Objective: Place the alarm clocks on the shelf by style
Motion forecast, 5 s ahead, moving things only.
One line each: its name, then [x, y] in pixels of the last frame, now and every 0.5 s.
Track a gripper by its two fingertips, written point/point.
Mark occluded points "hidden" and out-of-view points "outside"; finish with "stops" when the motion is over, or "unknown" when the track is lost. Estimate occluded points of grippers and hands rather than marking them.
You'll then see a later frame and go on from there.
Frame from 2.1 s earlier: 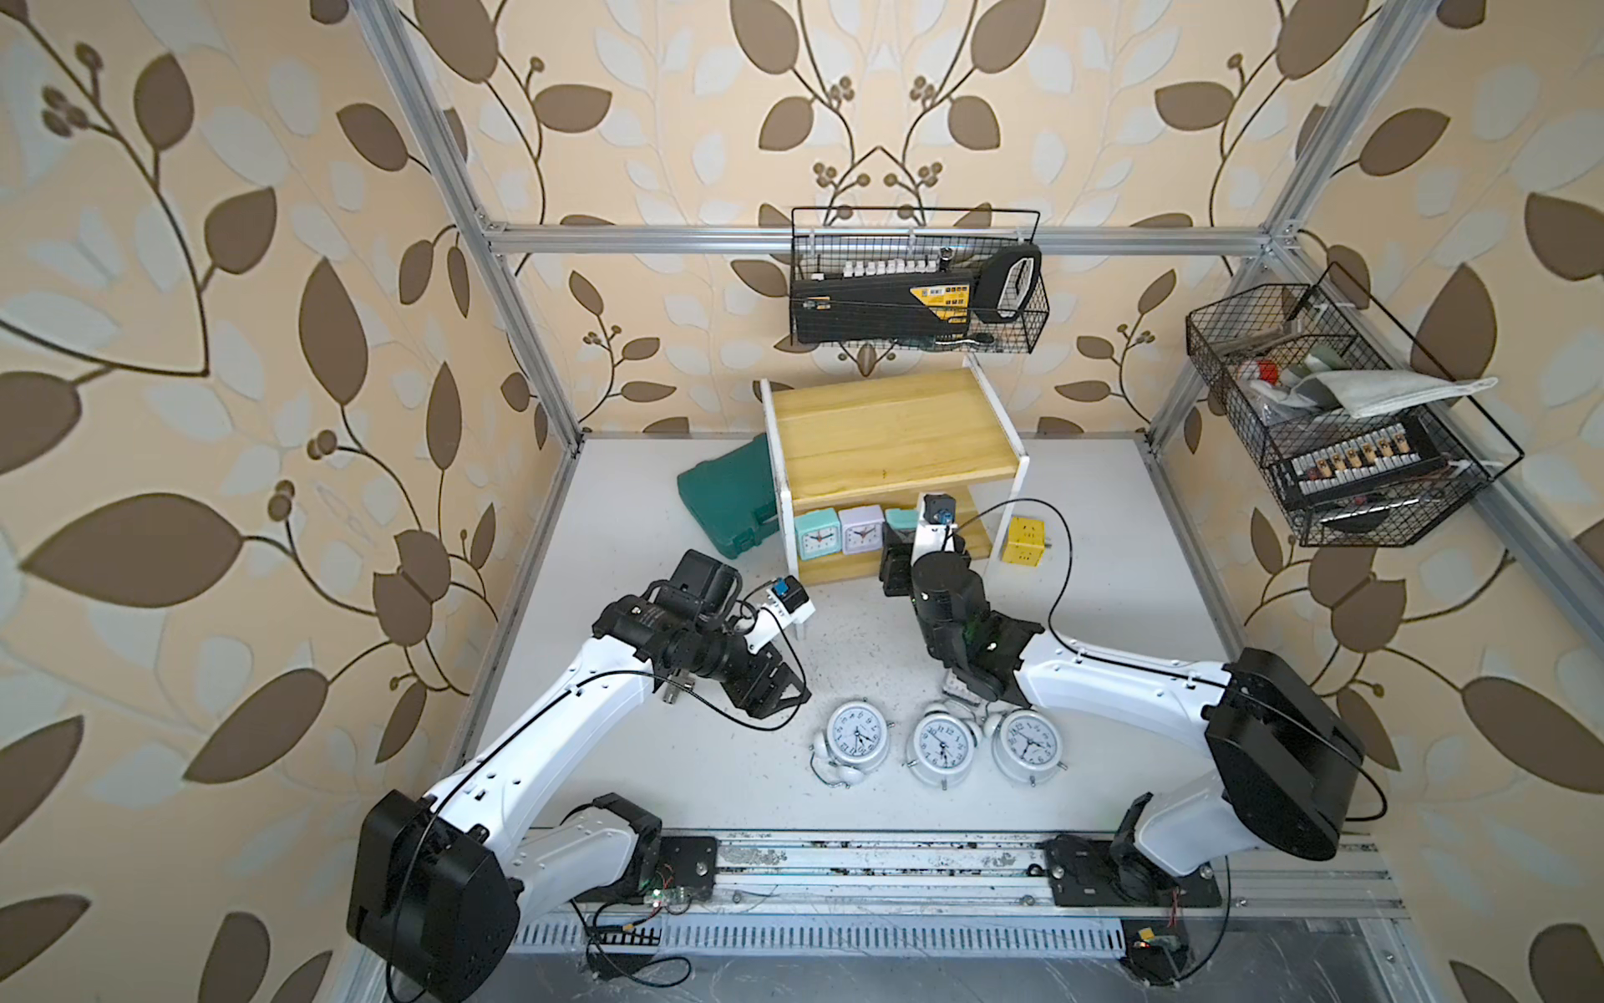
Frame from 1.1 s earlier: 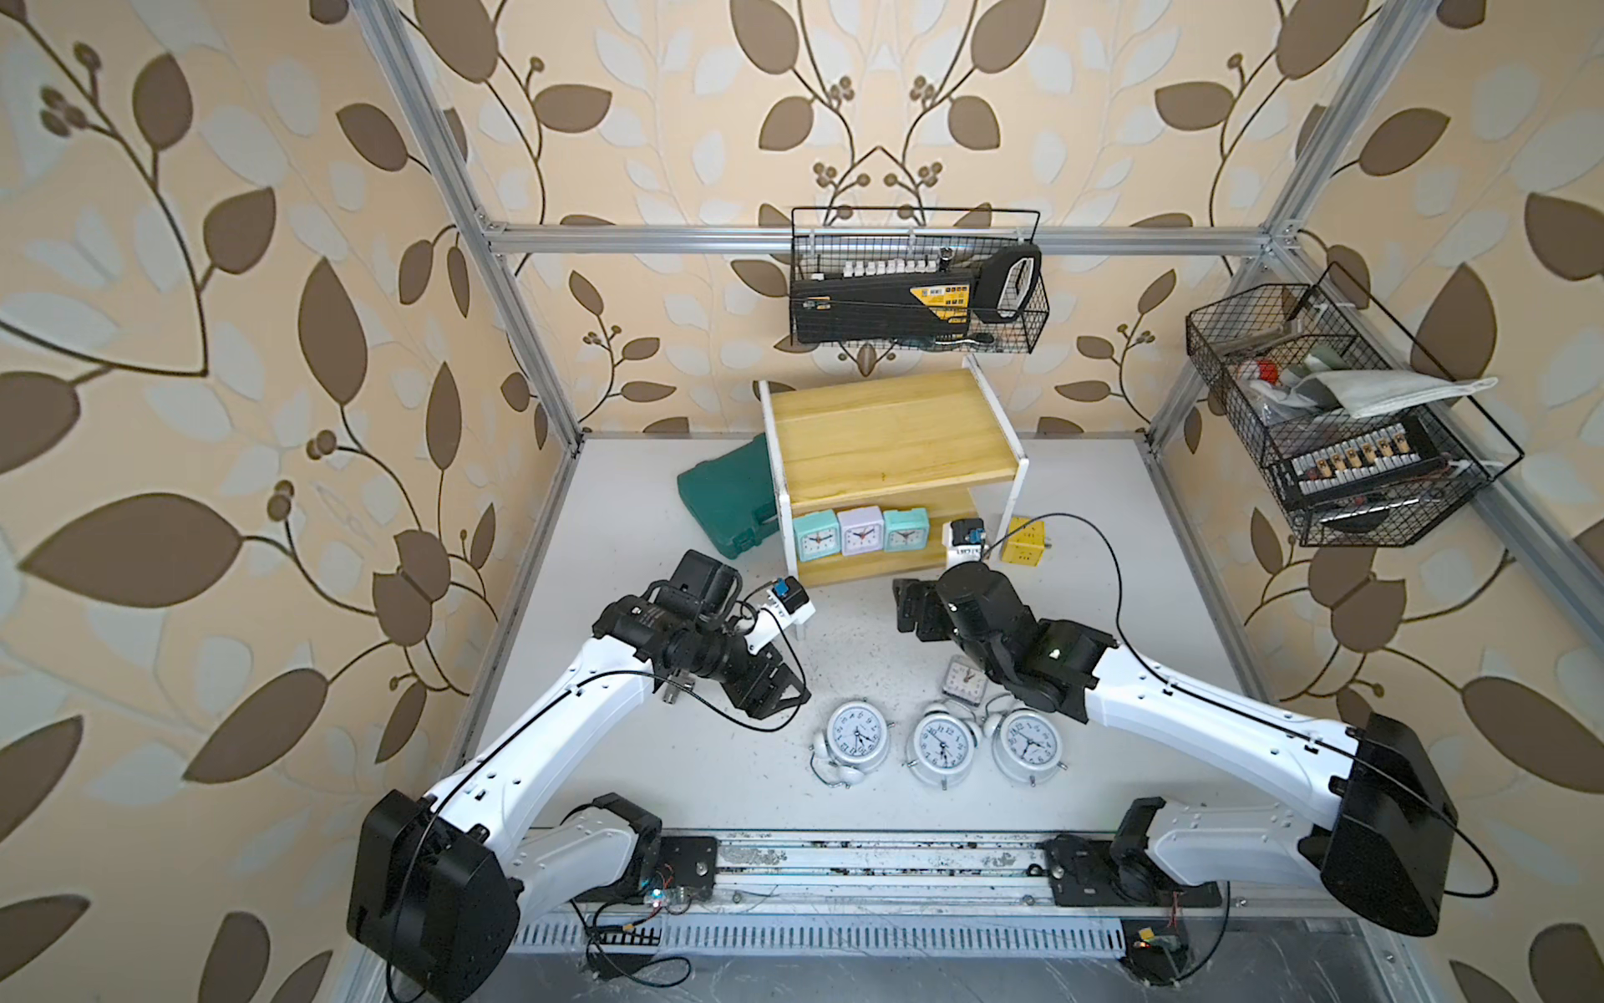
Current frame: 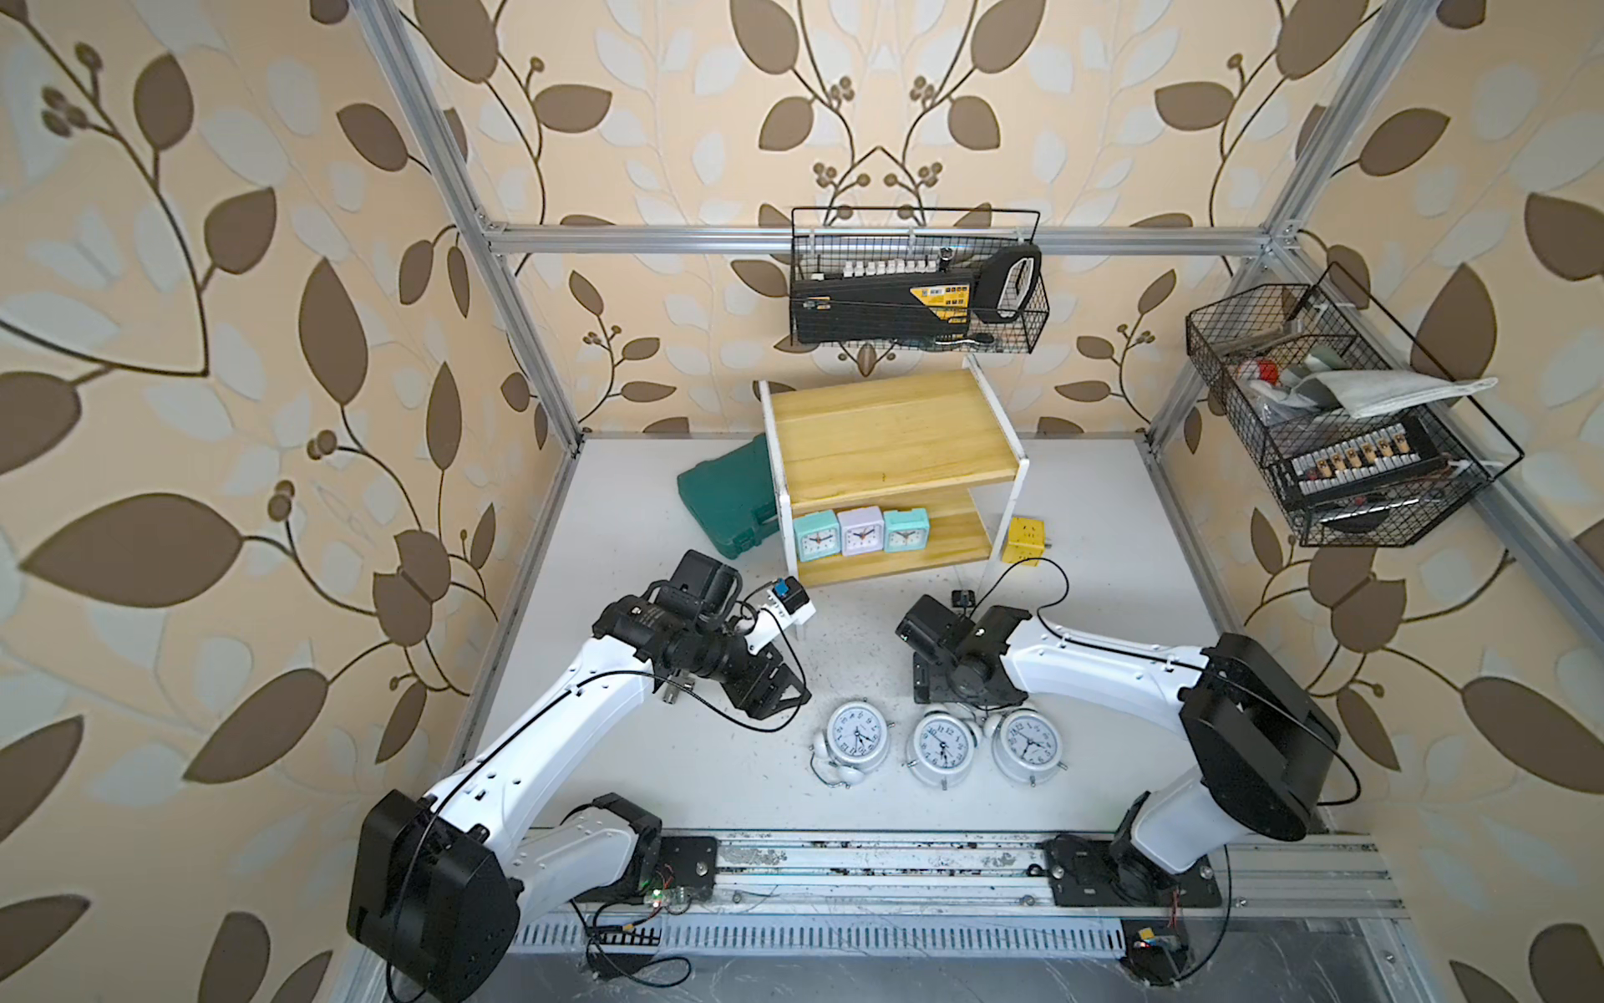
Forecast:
small grey square alarm clock: hidden hidden hidden [897, 653] [857, 660] [850, 662] [847, 662] [844, 662] [843, 661] [870, 639] [916, 596]
robot's left gripper: [781, 662]/[807, 698] [781, 663]/[807, 698] [783, 664]/[808, 699] [794, 634]/[821, 666] [806, 640]/[835, 659] [815, 646]/[837, 660] [817, 654]/[828, 661] [814, 657]/[825, 664] [813, 656]/[824, 664] [803, 644]/[829, 668] [793, 643]/[820, 669]
robot's right gripper: [930, 684]/[995, 686] [936, 680]/[981, 682] [921, 655]/[960, 650] [871, 663]/[905, 643] [828, 680]/[860, 651] [819, 679]/[851, 650] [814, 681]/[848, 649] [809, 678]/[847, 644] [809, 676]/[840, 649] [842, 652]/[873, 629] [902, 590]/[936, 576]

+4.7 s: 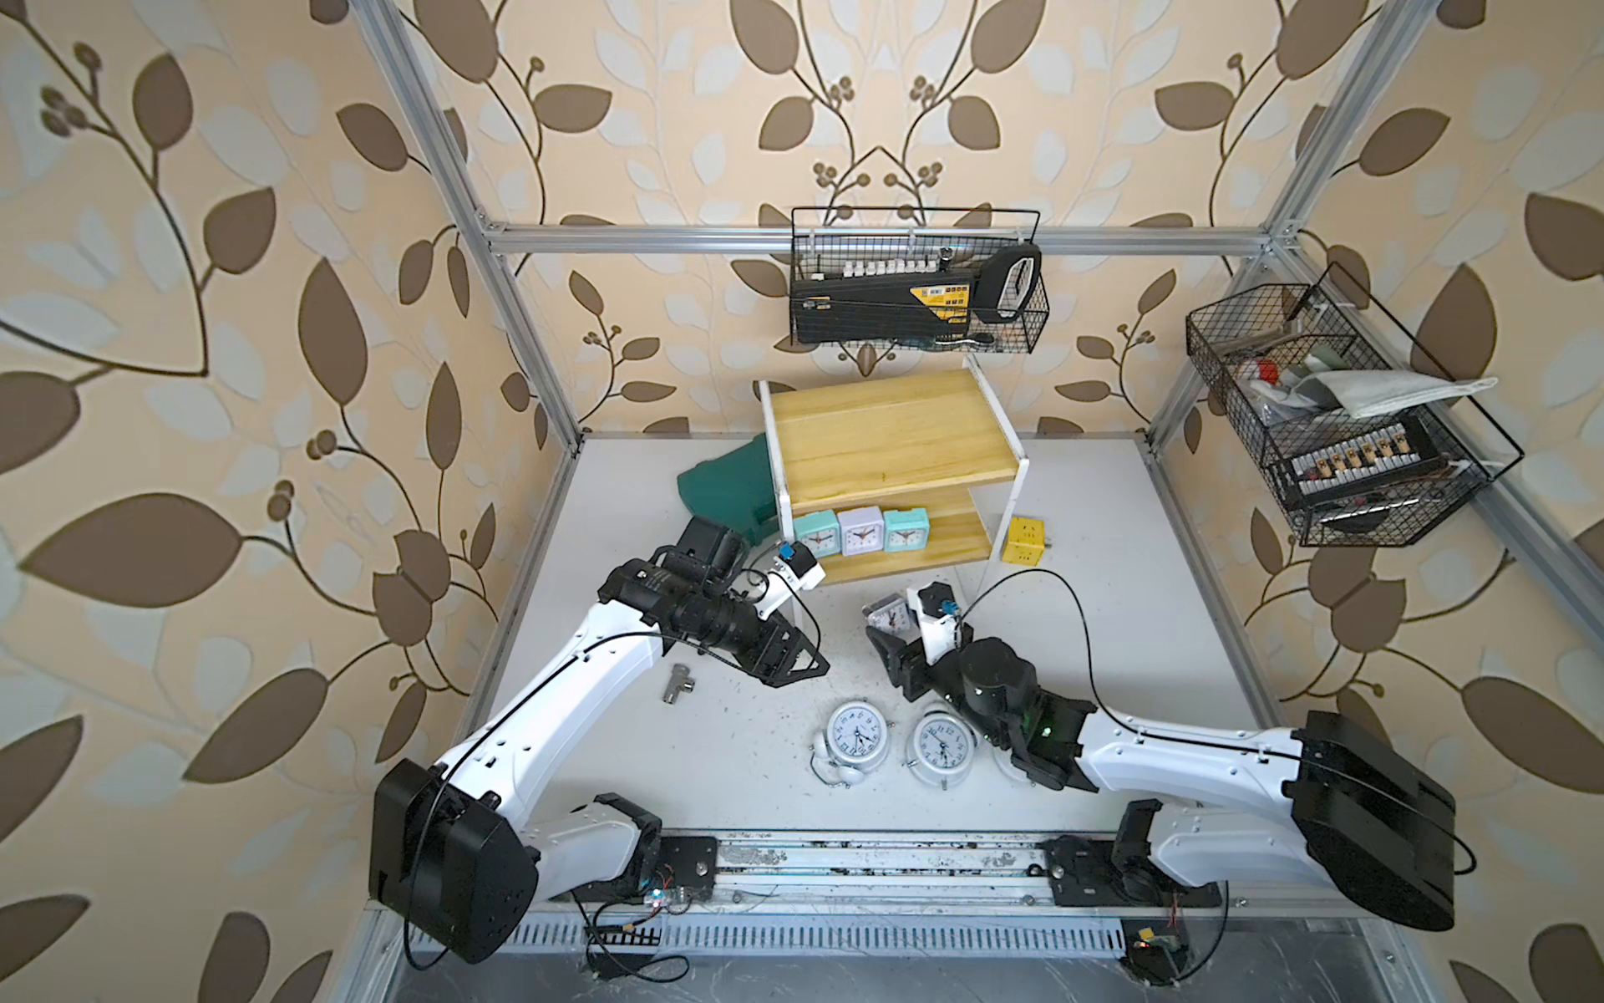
small grey square alarm clock: [892, 622] [932, 578] [948, 561] [958, 541] [957, 530] stops
robot's right gripper: [872, 628]/[904, 609] [914, 570]/[950, 559] [926, 557]/[963, 549] [936, 539]/[974, 534] [938, 523]/[976, 518] [936, 522]/[974, 518] [933, 518]/[979, 512] [941, 521]/[988, 514] [936, 543]/[984, 537] stops

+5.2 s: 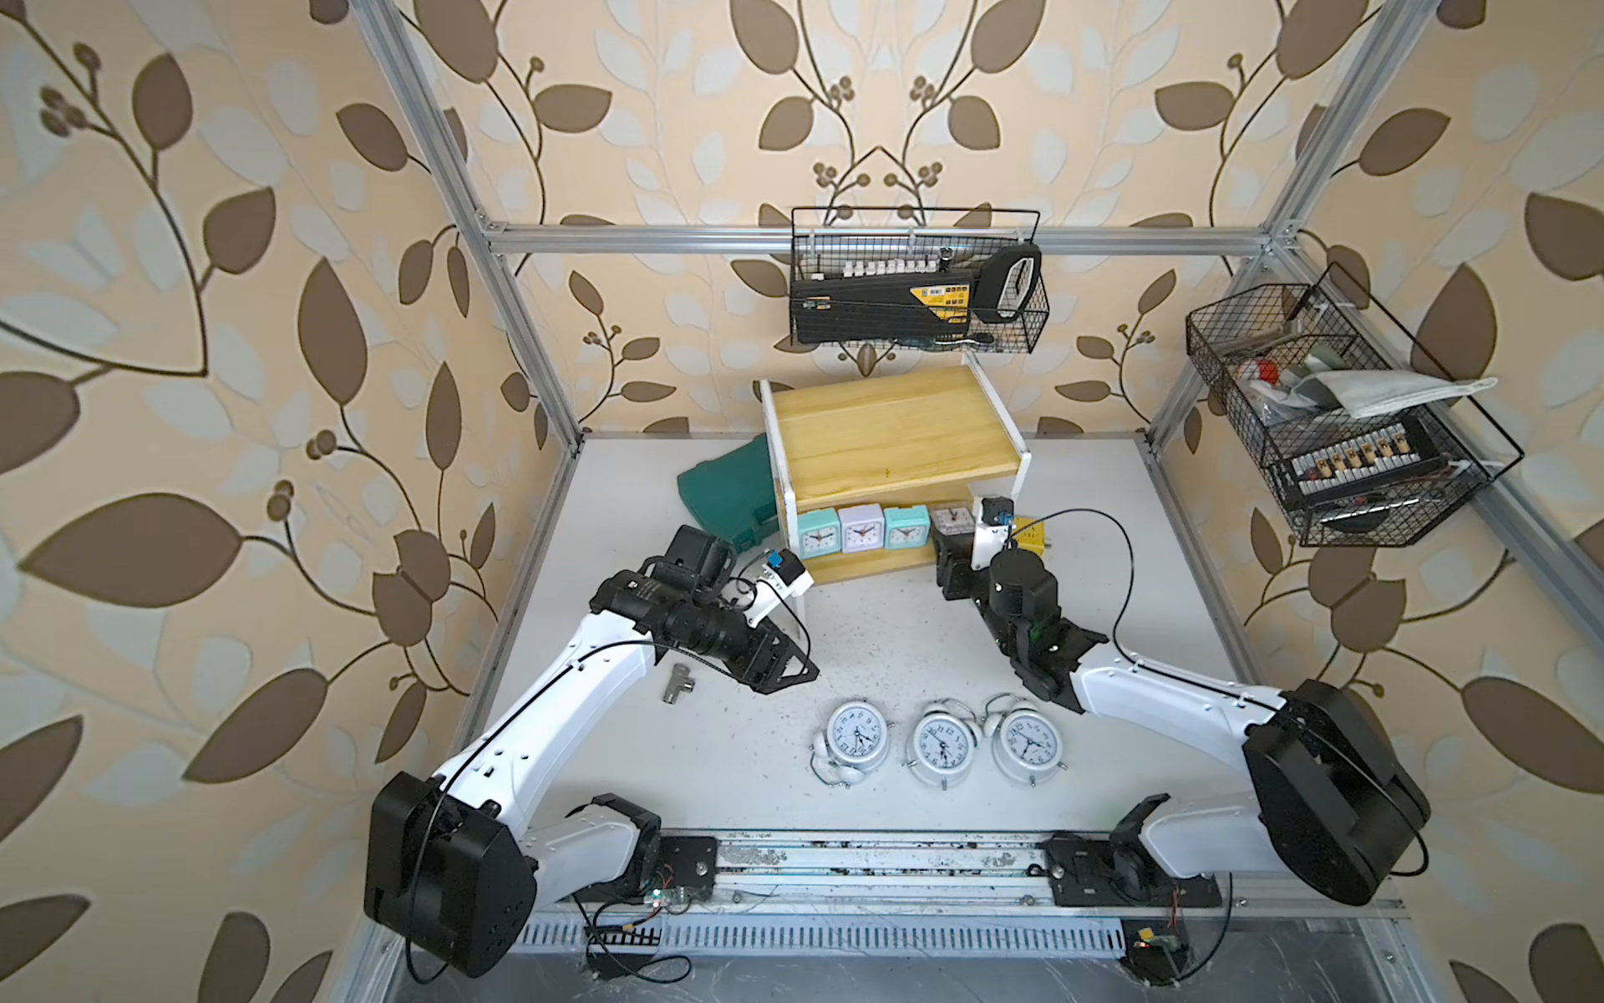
small grey square alarm clock: [952, 524] [960, 524] [934, 562] [891, 611] [854, 650] [841, 656] [827, 661] [820, 661] [815, 657] stops
robot's left gripper: [789, 647]/[815, 674] [789, 647]/[815, 674] [792, 640]/[818, 666] [800, 623]/[825, 642] [813, 629]/[834, 635] [815, 634]/[835, 636] [819, 645]/[832, 645] [817, 643]/[826, 644] [809, 636]/[818, 639] stops
robot's right gripper: [939, 533]/[976, 530] [948, 534]/[983, 531] [964, 551]/[999, 545] [896, 633]/[925, 610] [853, 682]/[875, 646] [841, 693]/[860, 653] [828, 690]/[848, 651] [824, 690]/[845, 651] [809, 688]/[849, 636] [800, 678]/[845, 625] [788, 672]/[830, 620]

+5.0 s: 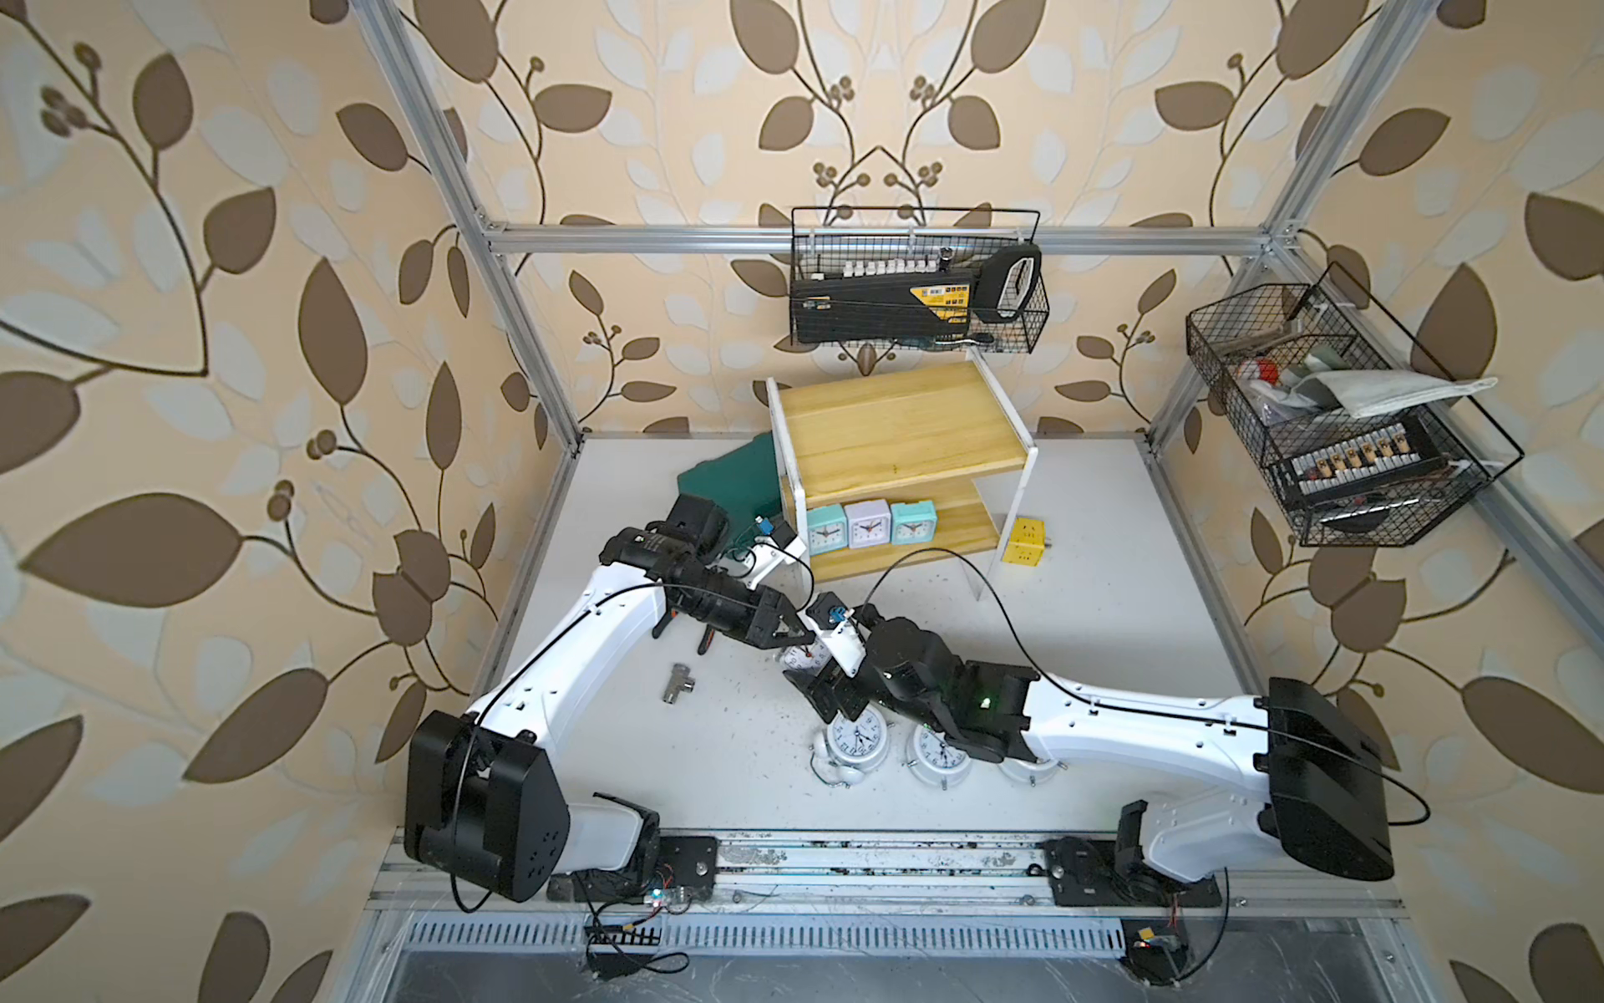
small grey square alarm clock: [807, 657] [804, 657] [803, 658] [811, 653] [878, 624] [949, 578] [976, 545] [973, 534] [969, 523] stops
robot's right gripper: [788, 672]/[830, 620] [786, 673]/[824, 623] [785, 673]/[817, 630] [790, 668]/[814, 633] [858, 635]/[885, 610] [935, 577]/[968, 565] [957, 539]/[992, 533] [951, 522]/[987, 515] stops

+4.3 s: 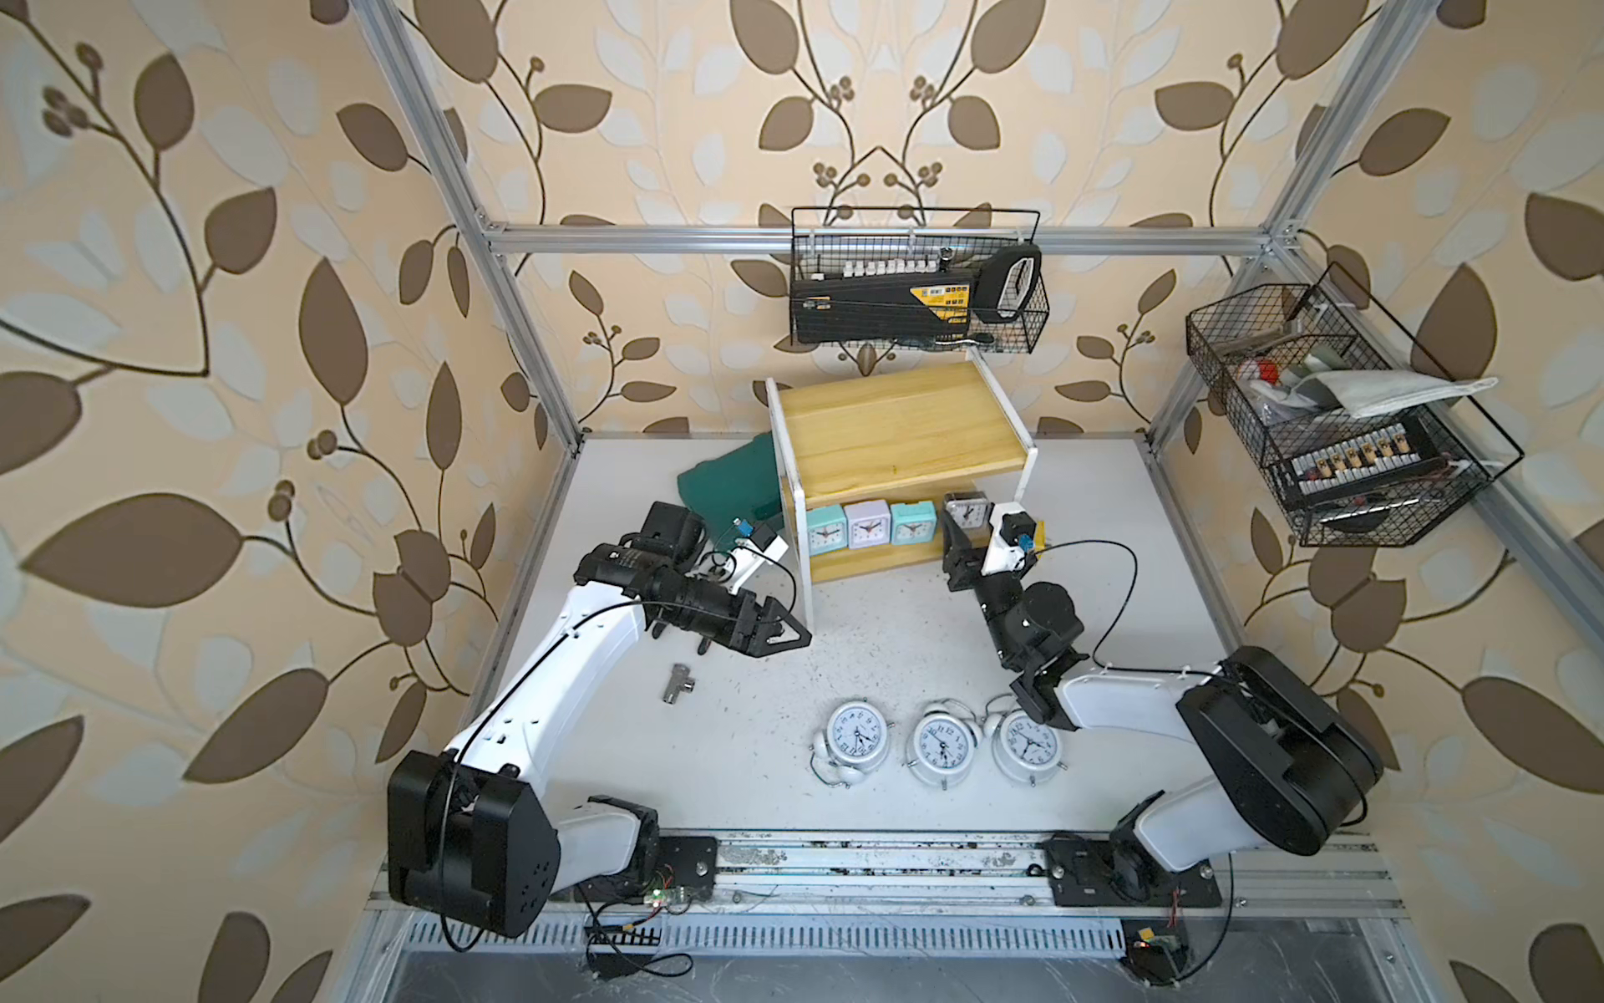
robot's right gripper: [948, 513]/[984, 508] [945, 517]/[981, 513] [944, 516]/[980, 511] [941, 513]/[988, 507] [954, 517]/[1008, 509] [928, 578]/[973, 566] [874, 678]/[927, 663] [842, 733]/[901, 704] [829, 749]/[882, 709] stops

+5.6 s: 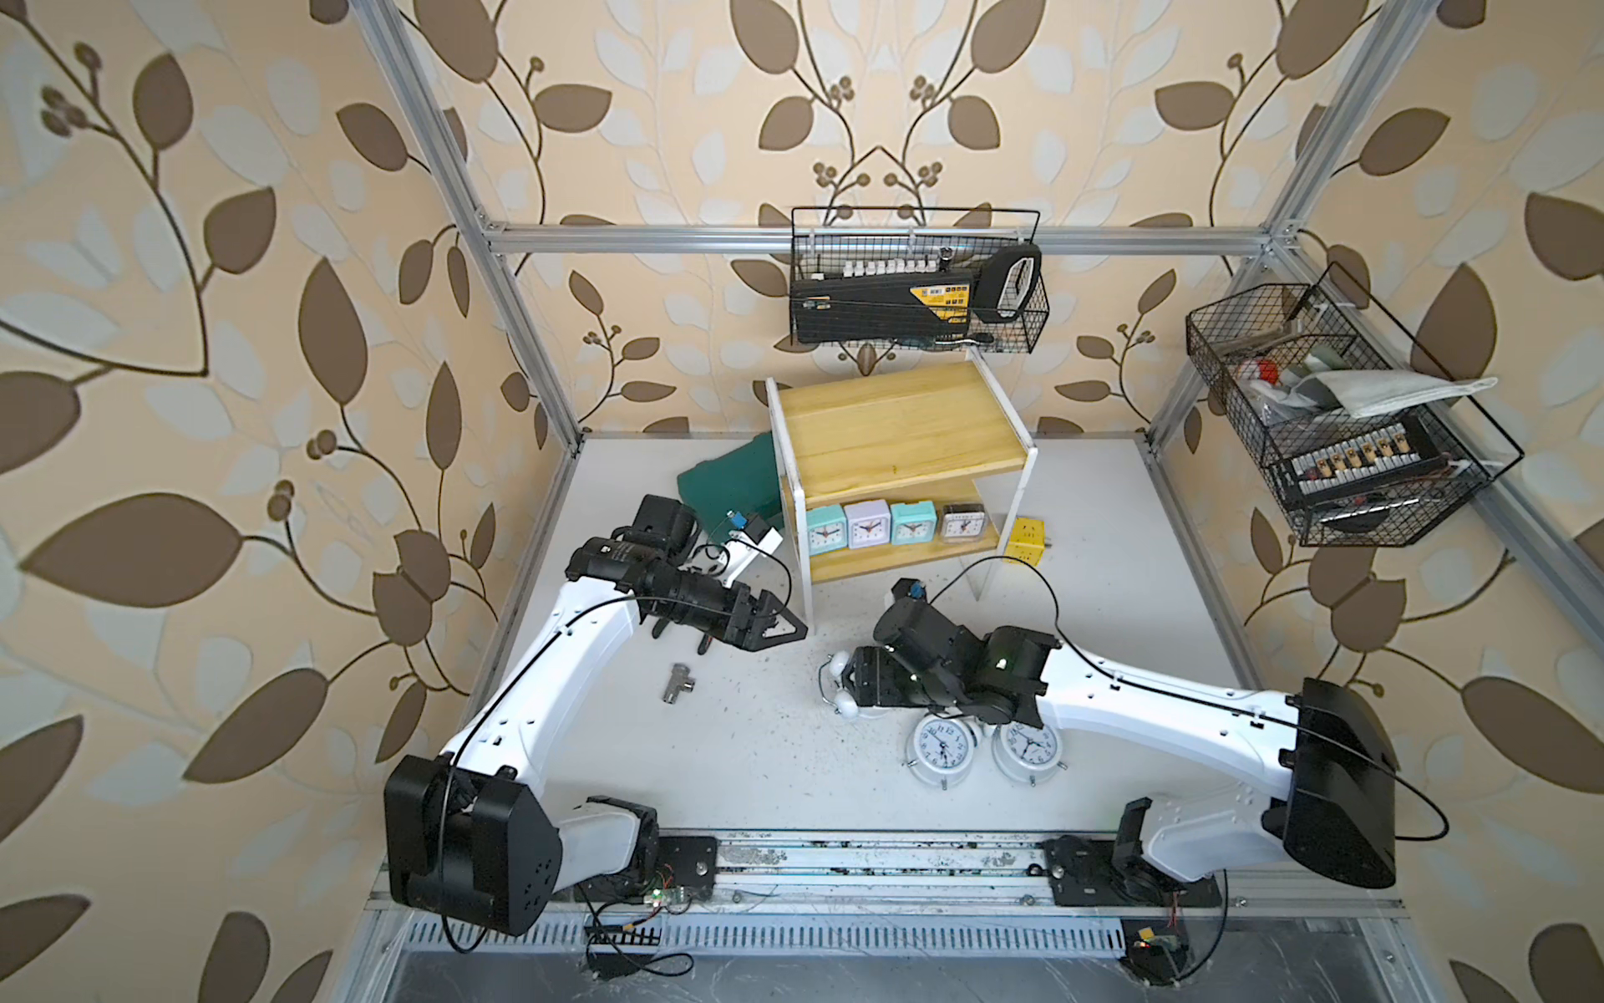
white twin-bell alarm clock: [852, 680] [855, 654] [851, 647] [847, 639] [839, 639] [833, 637] [821, 629] [815, 584] [827, 490] [840, 433] [835, 431]
robot's left gripper: [775, 621]/[804, 632] [781, 623]/[811, 632] [792, 627]/[826, 640] [793, 638]/[830, 653] [796, 642]/[831, 656] [805, 647]/[826, 657] [796, 633]/[816, 649] [781, 590]/[802, 614] [793, 497]/[815, 523] [813, 437]/[834, 463] [805, 434]/[825, 457]
robot's right gripper: [849, 676]/[900, 678] [853, 643]/[884, 679] [837, 625]/[851, 669] [837, 623]/[849, 666] [828, 621]/[839, 665] [825, 623]/[837, 665] [826, 612]/[844, 653] [873, 615]/[908, 631] [874, 662]/[913, 653] [864, 686]/[899, 671] [858, 698]/[892, 681]

